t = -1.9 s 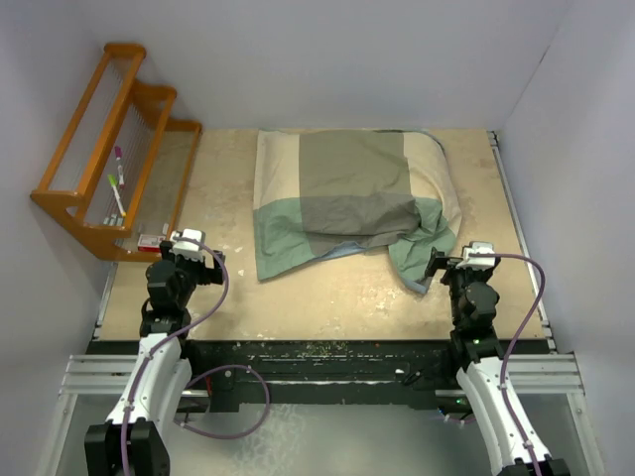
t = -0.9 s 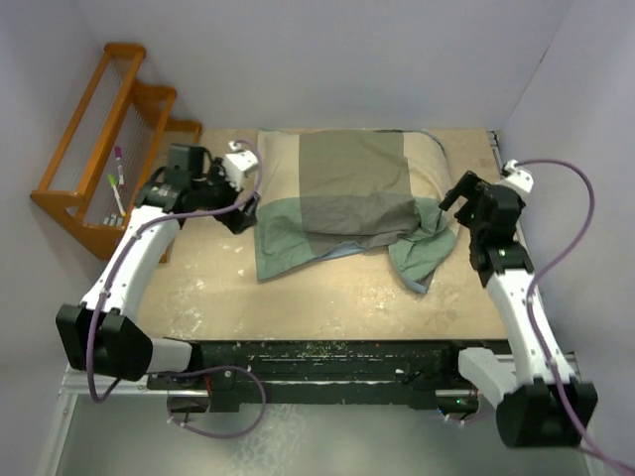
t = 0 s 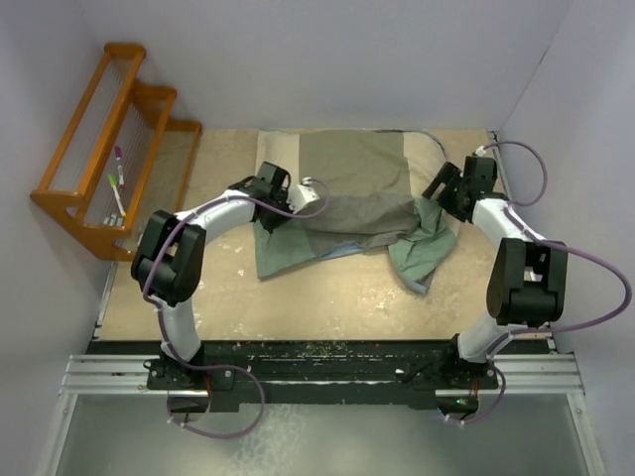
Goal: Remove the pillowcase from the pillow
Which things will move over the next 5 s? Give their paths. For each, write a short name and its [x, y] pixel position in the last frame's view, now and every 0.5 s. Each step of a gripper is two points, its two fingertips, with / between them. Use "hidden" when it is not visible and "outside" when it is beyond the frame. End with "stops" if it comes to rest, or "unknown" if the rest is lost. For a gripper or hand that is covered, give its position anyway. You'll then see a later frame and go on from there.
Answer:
patchwork pillowcase: [353, 198] [309, 192] [289, 201] [281, 204] [281, 204] [281, 204] [280, 204] [268, 202] stops
robot's left gripper: [276, 224]/[276, 224] [238, 202]/[253, 221] [262, 227]/[275, 254] [272, 237]/[281, 265] [266, 241]/[274, 272] [255, 249]/[262, 282] [256, 243]/[264, 276] [255, 235]/[265, 269] [250, 237]/[263, 271] [257, 246]/[257, 246] [254, 224]/[254, 224]
robot's right gripper: [424, 194]/[446, 209] [372, 211]/[375, 212] [311, 235]/[330, 237] [343, 259]/[360, 264] [326, 257]/[326, 257] [317, 237]/[335, 238] [326, 275]/[341, 274] [292, 236]/[292, 236] [271, 225]/[271, 225] [276, 213]/[282, 213] [327, 259]/[347, 262]

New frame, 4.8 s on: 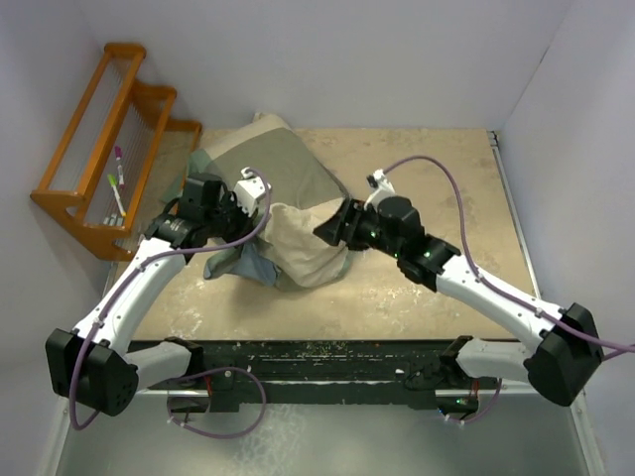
patchwork pillowcase: [267, 206] [267, 206] [262, 206] [257, 206] [256, 204] [256, 201] [254, 196] [262, 196] stops
robot's left gripper: [255, 230]/[255, 230] [252, 228]/[252, 228] [246, 225]/[250, 231] [241, 217]/[254, 241] [262, 237]/[268, 256] [257, 229]/[267, 248] [253, 249]/[259, 265] [256, 209]/[256, 209] [264, 142]/[264, 142] [262, 153]/[262, 153] [256, 162]/[256, 162]
robot's right gripper: [315, 231]/[333, 233] [324, 274]/[346, 277] [316, 256]/[316, 256] [317, 211]/[317, 211] [305, 185]/[305, 185] [301, 172]/[301, 172] [284, 161]/[284, 161] [320, 176]/[327, 177] [350, 231]/[367, 216] [303, 280]/[311, 260] [298, 270]/[301, 243]

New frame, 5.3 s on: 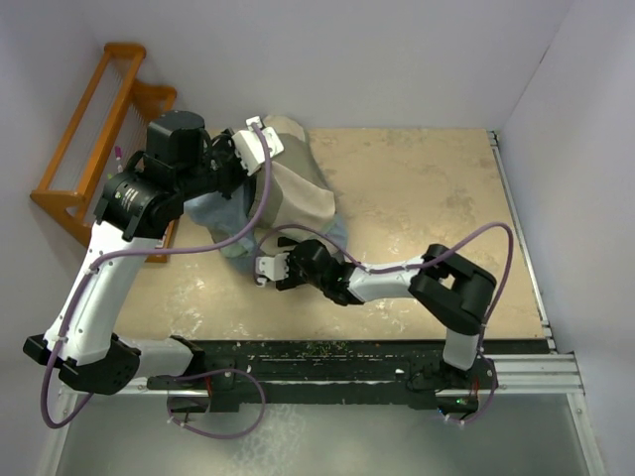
patchwork pillowcase: [267, 197] [264, 193] [283, 190] [292, 179] [310, 161] [312, 174] [313, 181] [310, 184] [304, 189] [306, 210] [294, 212]
cream pillow: hidden hidden hidden hidden [331, 176] [329, 190] [332, 196] [331, 195] [322, 183] [313, 175] [295, 176]
robot's left gripper: [256, 163]/[256, 163] [255, 162]/[255, 162] [250, 148]/[259, 161] [220, 100]/[256, 142] [215, 119]/[251, 166] [248, 127]/[274, 159] [243, 121]/[260, 136] [248, 130]/[248, 130] [205, 126]/[205, 126] [211, 156]/[239, 182] [204, 137]/[227, 184]
robot's right gripper: [293, 263]/[294, 236] [282, 229]/[282, 227] [310, 195]/[311, 194] [326, 163]/[327, 162] [325, 157]/[326, 157] [313, 178]/[314, 177] [317, 189]/[317, 188] [322, 187]/[322, 187] [341, 183]/[342, 182] [325, 156]/[325, 156] [298, 160]/[299, 159]

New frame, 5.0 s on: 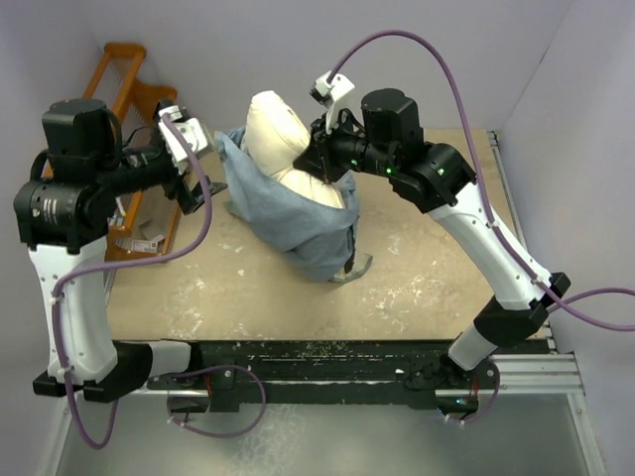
patchwork pillowcase: [293, 212] [290, 235] [281, 240] [279, 242] [282, 233] [280, 218] [275, 219] [275, 224] [274, 233] [280, 248] [280, 261]
cream pillow: [294, 177] [282, 196] [283, 215] [290, 225] [295, 214] [294, 195] [288, 192] [286, 187] [288, 181] [295, 202] [296, 223]
robot's left gripper: [206, 136]/[228, 183] [248, 161]/[255, 212] [255, 148]/[256, 200] [265, 194]/[261, 238] [270, 199]/[270, 201] [268, 174]/[269, 178] [258, 174]/[259, 178] [251, 169]/[253, 173] [248, 141]/[251, 145] [261, 177]/[263, 182] [268, 197]/[269, 201]
robot's right gripper: [298, 160]/[298, 159] [281, 184]/[282, 183] [276, 208]/[276, 208] [285, 222]/[286, 221] [292, 206]/[302, 193] [373, 199]/[394, 185] [350, 194]/[355, 191] [376, 209]/[376, 209] [379, 234]/[382, 235] [379, 139]/[405, 107] [284, 218]/[294, 175]

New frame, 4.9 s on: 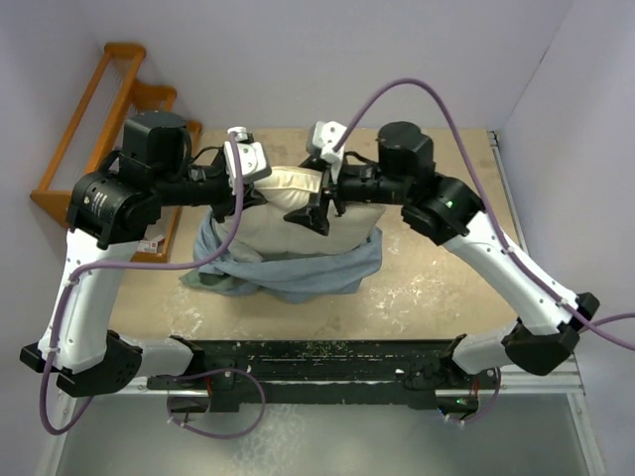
patchwork pillowcase: [280, 261] [278, 263] [281, 244] [286, 241] [284, 225] [281, 234] [279, 225] [274, 223] [273, 223] [281, 226] [288, 234]
cream pillow: [296, 223] [298, 225] [314, 200] [321, 196] [332, 180] [334, 181] [341, 164] [354, 142] [373, 120] [427, 86] [461, 96]
robot's left gripper: [268, 193]/[269, 198] [268, 173]/[278, 218] [217, 185]/[231, 220] [213, 223]/[225, 254] [205, 226]/[222, 255] [207, 223]/[221, 245] [202, 222]/[202, 222] [190, 224]/[190, 224] [187, 232]/[187, 232] [187, 252]/[187, 252] [233, 168]/[233, 168]
robot's right gripper: [285, 214]/[295, 171] [298, 197]/[301, 189] [326, 179]/[328, 175] [333, 179]/[336, 175] [349, 158]/[351, 154] [353, 162]/[354, 157] [368, 137]/[369, 133] [408, 104]/[411, 100] [437, 79]/[442, 77] [516, 48]/[522, 47] [476, 82]/[482, 82]

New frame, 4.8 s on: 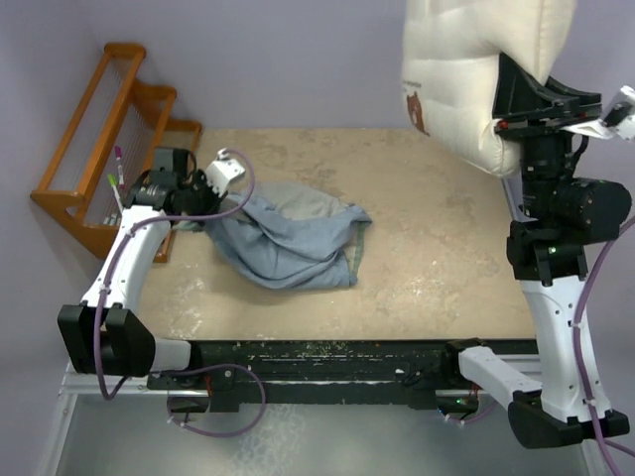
cream pillow: [474, 71] [439, 134] [453, 126] [403, 171] [389, 191] [401, 196] stops
robot's left gripper: [215, 210]/[215, 210] [238, 141]/[259, 163] [222, 140]/[248, 167] [202, 177]/[229, 198] [204, 184]/[234, 201] [205, 184]/[236, 199] [197, 226]/[229, 233] [197, 251]/[229, 259] [191, 253]/[225, 259] stops
robot's right gripper: [508, 51]/[514, 50] [452, 127]/[457, 127] [482, 91]/[488, 90] [352, 170]/[356, 166] [338, 223]/[370, 210] [360, 203]/[387, 199] [415, 193]/[449, 205] [448, 244]/[484, 258] [433, 242]/[470, 248] [439, 244]/[476, 252] [432, 248]/[469, 252]

